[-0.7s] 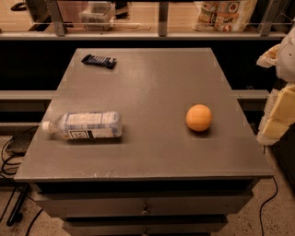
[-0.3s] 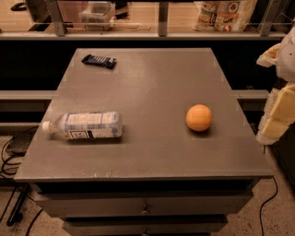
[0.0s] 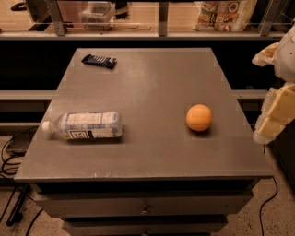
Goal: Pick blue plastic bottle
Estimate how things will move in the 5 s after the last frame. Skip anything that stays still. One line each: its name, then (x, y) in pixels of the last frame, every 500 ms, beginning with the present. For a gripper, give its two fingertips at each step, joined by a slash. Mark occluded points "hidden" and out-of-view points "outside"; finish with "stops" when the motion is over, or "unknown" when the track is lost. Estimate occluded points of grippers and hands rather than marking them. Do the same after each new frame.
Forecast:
robot gripper: (254, 61)/(259, 140) (217, 61)/(225, 137) (195, 58)/(202, 133) (180, 54)/(186, 128) (160, 54)/(165, 125) (140, 57)/(144, 124) (128, 65)/(132, 130) (117, 74)/(120, 135) (109, 86)/(109, 140) (102, 102)/(100, 140) (99, 111)/(96, 136)

